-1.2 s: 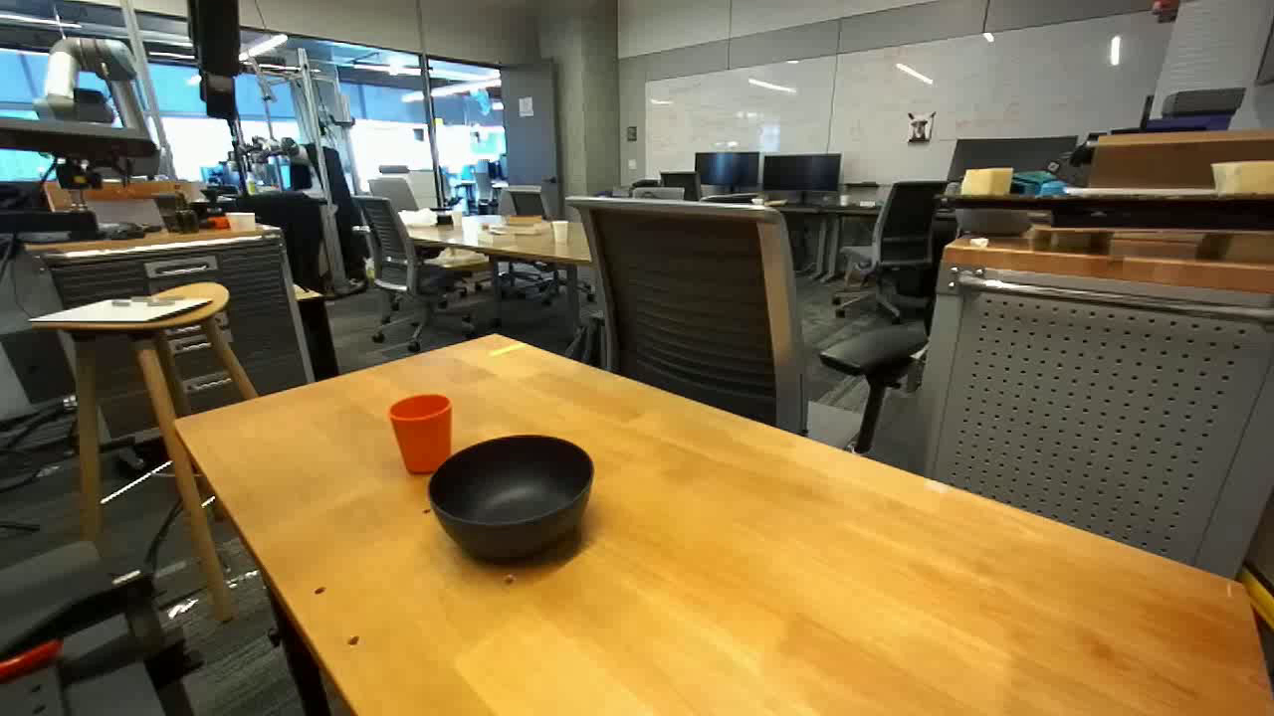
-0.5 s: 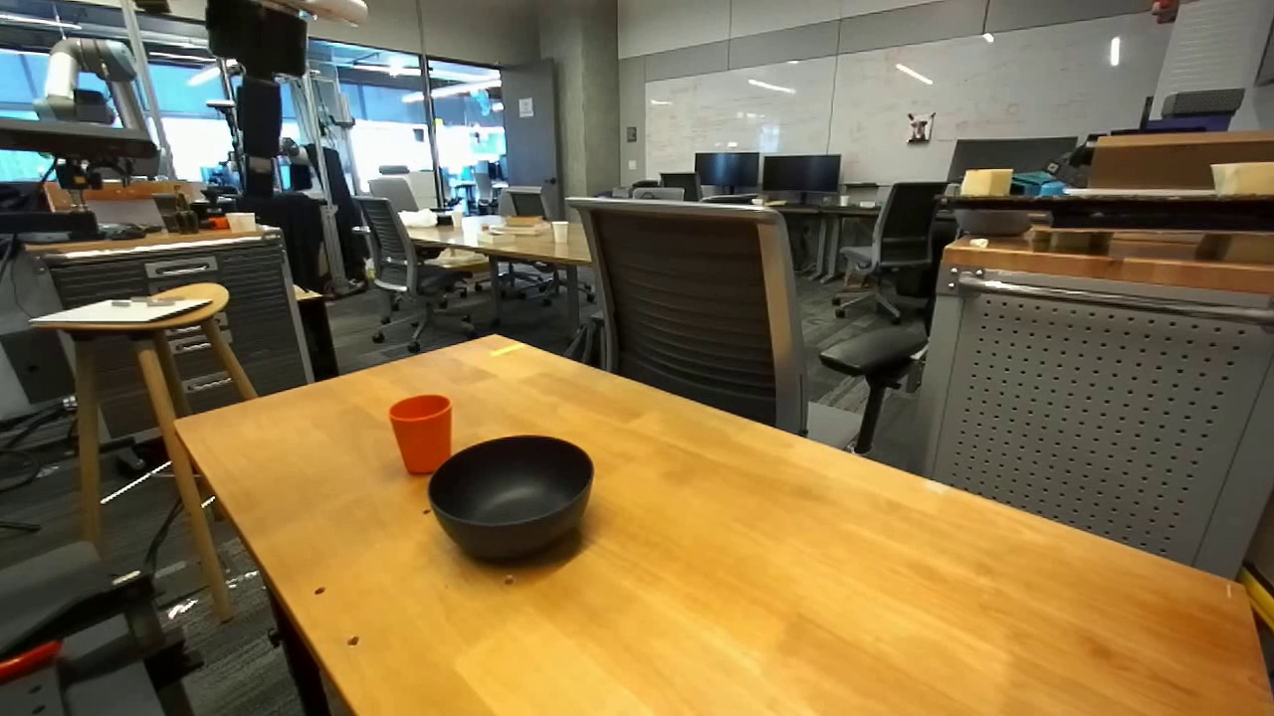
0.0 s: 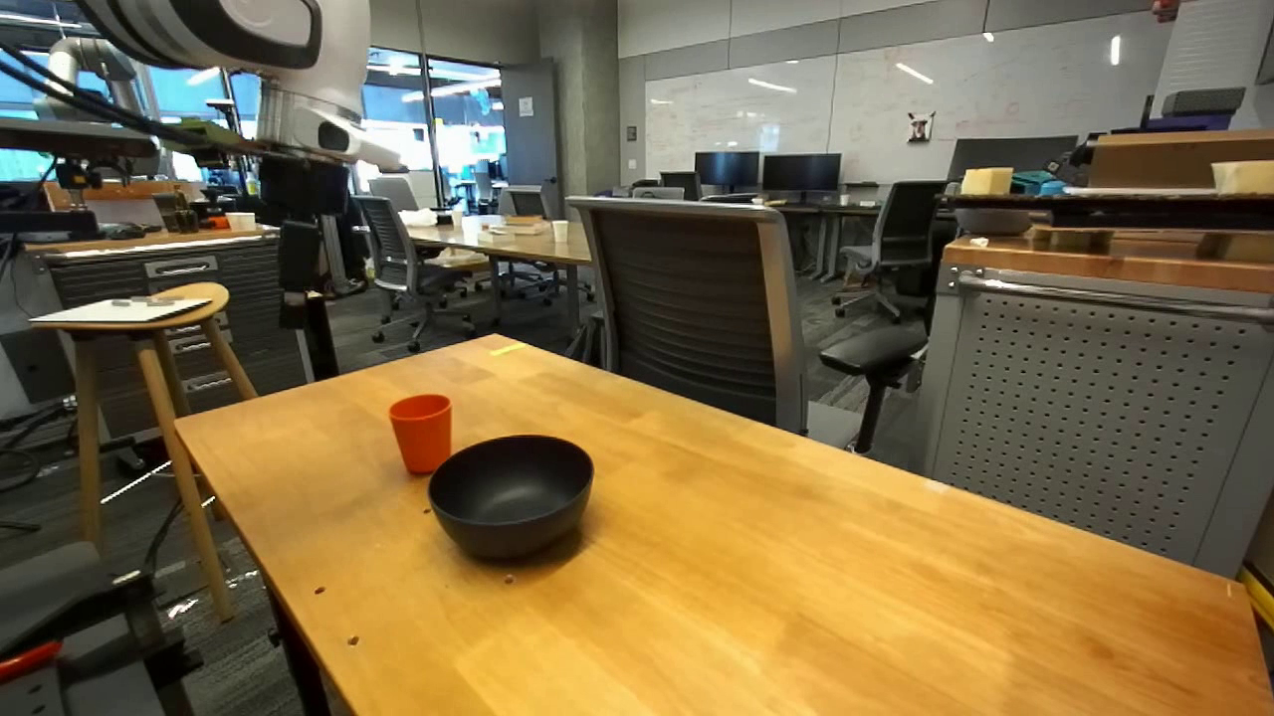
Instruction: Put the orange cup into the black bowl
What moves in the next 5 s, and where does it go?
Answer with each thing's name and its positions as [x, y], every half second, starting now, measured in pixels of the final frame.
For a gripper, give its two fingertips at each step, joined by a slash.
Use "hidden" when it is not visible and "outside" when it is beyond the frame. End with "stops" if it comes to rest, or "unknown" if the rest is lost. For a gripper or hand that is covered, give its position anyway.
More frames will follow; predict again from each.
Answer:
gripper: [296, 327]/[297, 312] [316, 389]/[326, 369] [359, 415]/[364, 395] [394, 434]/[396, 421] [414, 430]/[415, 417] [429, 411]/[429, 399] [435, 411]/[435, 399] [433, 407]/[431, 397] [430, 407]/[428, 398] [433, 432]/[430, 422] [436, 454]/[435, 449]

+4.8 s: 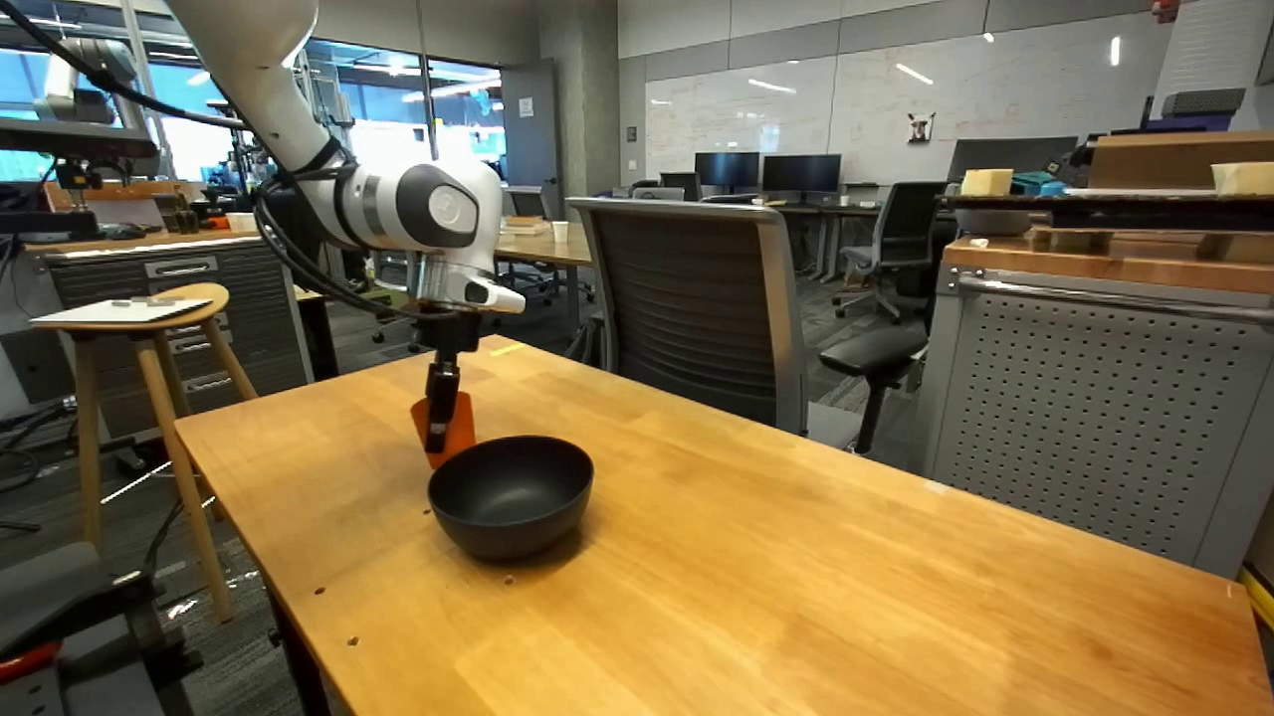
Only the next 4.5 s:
orange cup: [446, 432] [429, 432] [423, 401] [445, 392] [476, 392] [479, 445] [493, 470] stops
gripper: [436, 452]/[434, 444] [430, 452]/[430, 451] [415, 426]/[415, 425] [422, 393]/[424, 392] [458, 411]/[461, 409] [460, 480]/[463, 477] [469, 508]/[472, 506] [493, 503]/[507, 489] [465, 465]/[496, 433] [407, 392]/[441, 359]

